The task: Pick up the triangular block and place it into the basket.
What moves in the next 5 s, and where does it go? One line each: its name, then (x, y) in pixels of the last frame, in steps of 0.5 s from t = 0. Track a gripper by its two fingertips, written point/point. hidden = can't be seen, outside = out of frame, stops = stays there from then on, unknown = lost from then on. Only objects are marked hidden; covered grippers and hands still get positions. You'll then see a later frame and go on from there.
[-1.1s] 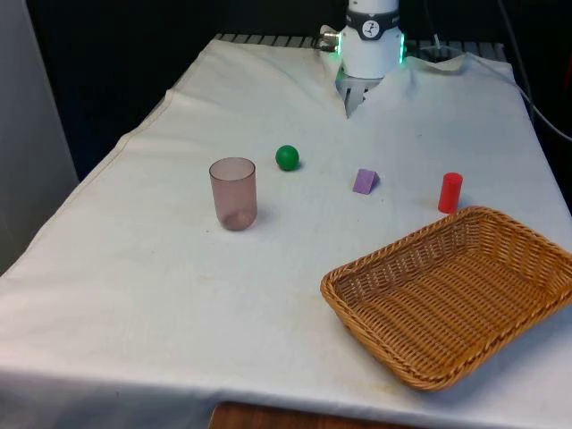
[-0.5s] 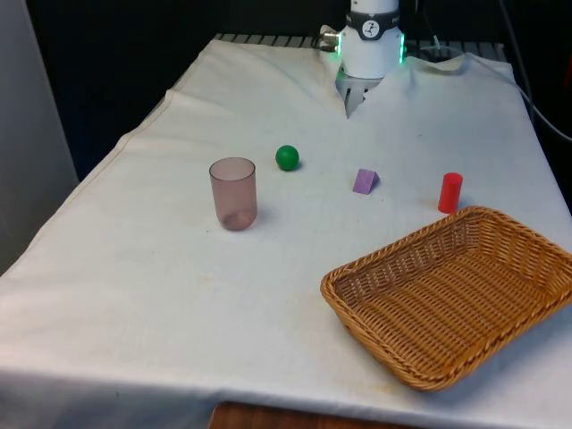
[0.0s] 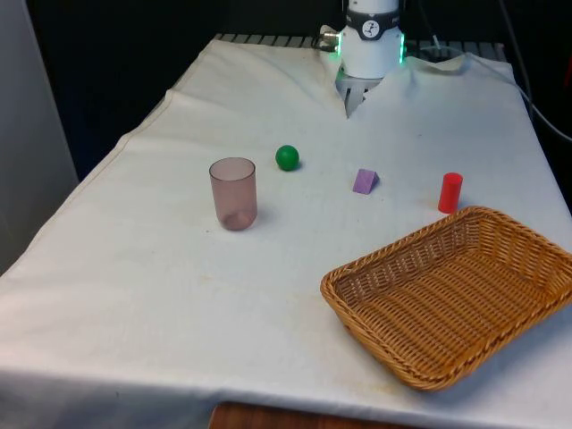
black two-finger gripper: (343, 12)/(404, 12) (339, 28)/(402, 29) (333, 53)/(396, 54) (327, 80)/(388, 82) (329, 104)/(388, 108) (333, 128)/(391, 133) (337, 148)/(394, 154) (342, 162)/(397, 171) (348, 170)/(387, 177) (354, 179)/(378, 184) (355, 172)/(377, 177)

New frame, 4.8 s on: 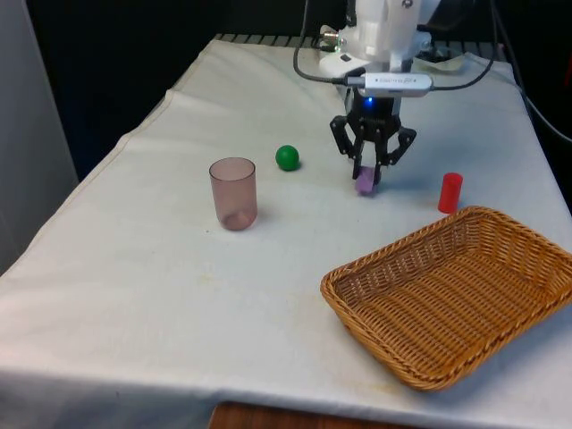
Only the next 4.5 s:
purple triangular block: (366, 179) (366, 163) (367, 163) (378, 173) (397, 196) (420, 221) (451, 258) (481, 278) (484, 309) (484, 309)
black two-finger gripper: (355, 178)/(376, 183) (355, 163)/(377, 168) (355, 163)/(380, 168) (365, 173)/(391, 179) (382, 196)/(411, 202) (404, 221)/(435, 227) (419, 255)/(467, 264) (420, 272)/(498, 284) (416, 267)/(498, 281) (413, 231)/(499, 244)

